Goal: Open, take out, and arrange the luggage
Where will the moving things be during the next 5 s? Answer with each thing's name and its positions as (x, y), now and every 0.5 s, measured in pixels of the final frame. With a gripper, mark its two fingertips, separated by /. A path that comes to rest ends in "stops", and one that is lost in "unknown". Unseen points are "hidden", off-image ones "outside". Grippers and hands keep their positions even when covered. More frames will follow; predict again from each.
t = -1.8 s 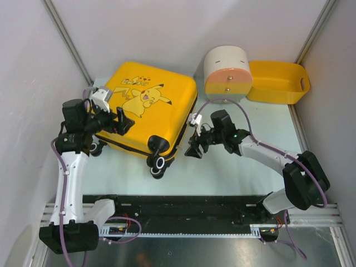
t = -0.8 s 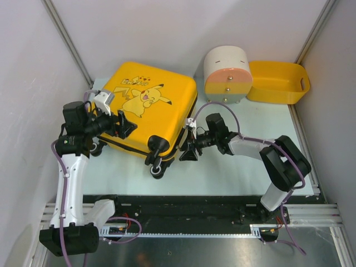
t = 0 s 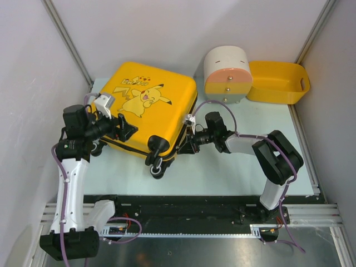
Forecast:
yellow Pikachu suitcase: (147, 113) (146, 113) (140, 111) (138, 110) (137, 109) (134, 109) stops
robot's left gripper: (123, 121)/(137, 127) (107, 125)/(124, 124) (102, 118)/(119, 118) (128, 143)/(141, 154) (127, 146)/(133, 151) (117, 145)/(124, 151) (108, 146)/(114, 153) (107, 144)/(113, 151) (93, 97)/(112, 108) (88, 66)/(105, 61) (108, 67)/(120, 62)
robot's right gripper: (177, 153)/(177, 151) (172, 153)/(172, 153) (156, 153)/(156, 153) (157, 151)/(157, 151) (154, 150)/(154, 150) (173, 131)/(173, 131) (195, 111)/(195, 111) (190, 107)/(190, 107) stops

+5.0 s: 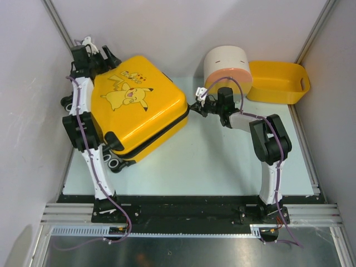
yellow Pikachu suitcase: (131, 109) (137, 119) (139, 126) (140, 124) (139, 123) (138, 123) (137, 122) (140, 126) (144, 131) (136, 127) (130, 122)
robot's left gripper: (109, 67)/(121, 61) (130, 71)/(140, 72) (102, 93)/(118, 92) (86, 122)/(100, 114) (93, 111)/(104, 105) (98, 100)/(109, 97) (99, 98)/(109, 96) (120, 84)/(131, 88) (119, 90)/(132, 93) (155, 148)/(159, 164) (154, 159)/(157, 174)
robot's right gripper: (189, 108)/(189, 108) (191, 136)/(191, 136) (193, 150)/(193, 150) (194, 137)/(194, 137) (188, 136)/(188, 136) (186, 137)/(186, 137) (188, 115)/(188, 115) (190, 136)/(190, 136) (181, 159)/(181, 159) (170, 154)/(170, 154) (162, 151)/(162, 151)

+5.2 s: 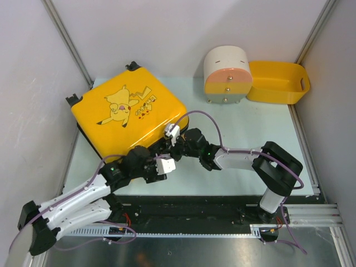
robot's left gripper: (157, 158)/(161, 172) (157, 158)/(159, 165) (156, 161)/(156, 161) (154, 163)/(154, 163) (153, 162)/(153, 162) (154, 143)/(157, 162) (124, 98)/(139, 111) (85, 74)/(102, 74) (94, 85)/(107, 83) (95, 85)/(107, 86) (94, 86)/(107, 87)
robot's right gripper: (162, 151)/(162, 151) (170, 144)/(170, 144) (192, 127)/(192, 127) (187, 115)/(187, 115) (176, 110)/(176, 110) (186, 104)/(191, 94) (196, 125)/(204, 112) (190, 145)/(199, 136) (171, 159)/(179, 146) (162, 162)/(163, 146) (158, 164)/(157, 152)

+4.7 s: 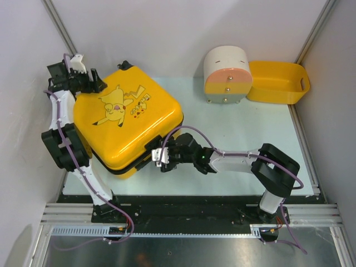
yellow Pikachu suitcase: (125, 120) (125, 120) (129, 106) (127, 104) (127, 103) (128, 104) (128, 104) (141, 103) (149, 105) (150, 107) (152, 106)
robot's left gripper: (94, 86)/(107, 86) (94, 87)/(106, 88) (93, 96)/(104, 97) (101, 99)/(112, 101) (118, 95)/(129, 97) (83, 94)/(97, 90) (86, 97)/(99, 92) (100, 99)/(112, 92) (105, 105)/(115, 98) (92, 136)/(98, 123) (100, 134)/(102, 121)
robot's right gripper: (160, 162)/(159, 147) (157, 156)/(156, 151) (175, 122)/(175, 122) (193, 123)/(196, 108) (191, 136)/(196, 123) (191, 137)/(197, 124) (191, 137)/(197, 124) (190, 140)/(198, 129) (195, 130)/(205, 122) (194, 133)/(203, 122) (190, 150)/(198, 137)

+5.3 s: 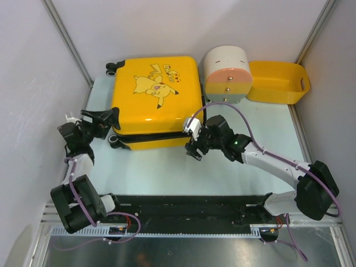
yellow Pikachu suitcase: (157, 103) (160, 103) (160, 103) (160, 103) (158, 102) (158, 100) (155, 92) (149, 83) (149, 82) (148, 83) (150, 80)
flat black pouch: hidden hidden hidden hidden hidden hidden (147, 114) (147, 114) (147, 114) (145, 117) (143, 121)
robot's left gripper: (111, 123)/(111, 110) (99, 89)/(101, 82) (102, 124)/(104, 111) (119, 134)/(119, 120) (111, 114)/(110, 104) (105, 96)/(103, 86) (78, 98)/(80, 83) (102, 121)/(112, 112) (122, 122)/(128, 120) (121, 127)/(121, 126) (116, 130)/(116, 130)
robot's right gripper: (186, 153)/(193, 139) (175, 146)/(181, 131) (179, 148)/(184, 133) (183, 149)/(189, 135) (181, 149)/(186, 134) (164, 133)/(170, 117) (158, 80)/(169, 64) (161, 50)/(173, 35) (164, 49)/(176, 34) (165, 48)/(177, 32) (174, 40)/(187, 24)

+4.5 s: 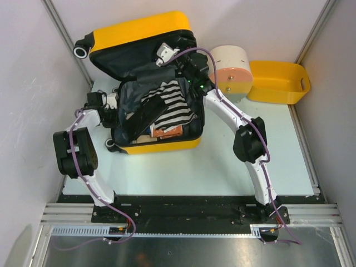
flat black pouch: (145, 117) (142, 121) (142, 122) (142, 122) (141, 120) (138, 118) (134, 113) (126, 106) (132, 105) (168, 108) (187, 112)
robot's left gripper: (120, 127)/(120, 127) (116, 130)/(116, 130) (115, 132)/(118, 132) (97, 113)/(113, 113) (126, 107)/(139, 117) (143, 116)/(152, 128) (138, 106)/(139, 107) (123, 98)/(123, 98) (129, 93)/(129, 93) (168, 96)/(168, 96) (182, 106)/(185, 103)
robot's right gripper: (165, 47)/(177, 31) (176, 39)/(189, 24) (176, 53)/(189, 36) (188, 67)/(203, 48) (209, 98)/(224, 85) (213, 108)/(227, 96) stops

